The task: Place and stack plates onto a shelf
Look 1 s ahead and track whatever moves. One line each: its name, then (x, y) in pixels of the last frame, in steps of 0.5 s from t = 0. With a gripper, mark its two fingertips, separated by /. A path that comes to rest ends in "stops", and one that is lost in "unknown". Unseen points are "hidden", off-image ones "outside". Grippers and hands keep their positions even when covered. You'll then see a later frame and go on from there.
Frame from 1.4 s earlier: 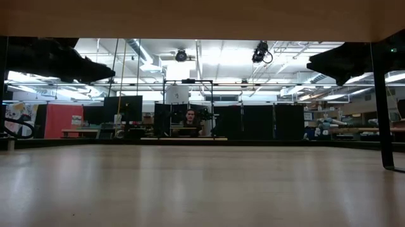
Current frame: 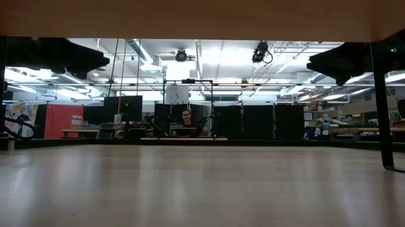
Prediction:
left gripper: (109, 61)/(103, 54) (108, 55)/(102, 47) (108, 51)/(101, 43)

